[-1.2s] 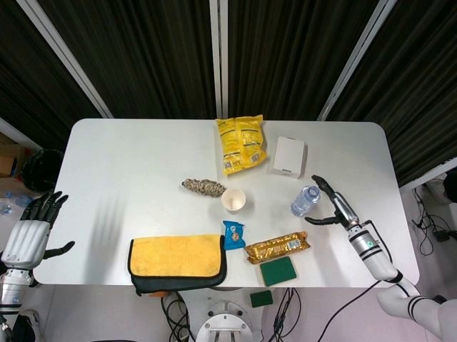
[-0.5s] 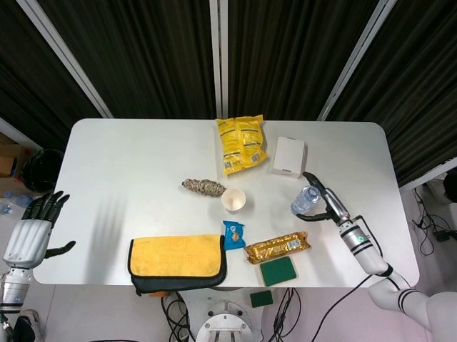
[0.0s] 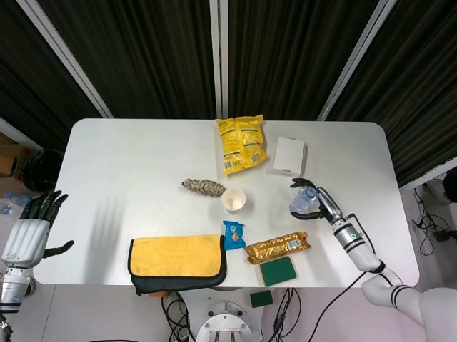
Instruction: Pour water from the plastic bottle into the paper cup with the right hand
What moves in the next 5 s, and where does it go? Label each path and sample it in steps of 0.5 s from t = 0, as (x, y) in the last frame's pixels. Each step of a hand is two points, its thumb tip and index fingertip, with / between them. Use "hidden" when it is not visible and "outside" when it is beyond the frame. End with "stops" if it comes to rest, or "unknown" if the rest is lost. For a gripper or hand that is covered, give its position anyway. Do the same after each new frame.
clear plastic water bottle: (304, 201) (305, 202) (311, 196) (305, 188) (282, 182) (271, 182) (268, 182) (267, 179) (265, 176) (263, 175) (261, 172)
left robot hand: (74, 242)/(68, 194) (72, 242)/(66, 195) (71, 242)/(66, 195) (70, 242)/(65, 195) (68, 242)/(62, 196) (66, 242)/(59, 195) (64, 242)/(57, 195) (63, 242)/(55, 194) stops
right robot hand: (291, 213)/(292, 180) (293, 203)/(290, 187) (298, 195)/(297, 190) (291, 190)/(292, 185) (273, 190)/(271, 174) (265, 195)/(258, 174) (262, 196)/(253, 176) (260, 194)/(250, 176) (257, 192)/(247, 175) (255, 190)/(244, 173) (253, 188)/(242, 171)

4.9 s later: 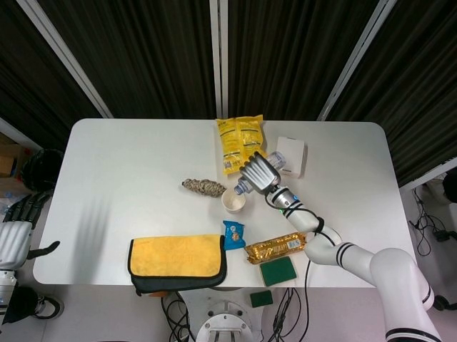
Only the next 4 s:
clear plastic water bottle: (261, 172) (261, 170) (264, 175) (267, 178) (285, 184) (306, 195) (310, 202) (311, 204) (313, 204)
left robot hand: (59, 242)/(51, 194) (59, 242)/(51, 194) (59, 242)/(50, 195) (60, 243)/(50, 196) (65, 244)/(57, 196) (69, 244)/(64, 197) stops
right robot hand: (253, 188)/(242, 172) (253, 187)/(242, 170) (256, 190)/(245, 173) (258, 192)/(252, 172) (273, 190)/(272, 176) (293, 192)/(293, 187) (295, 200)/(295, 187) (297, 209)/(302, 177) (301, 215)/(310, 172)

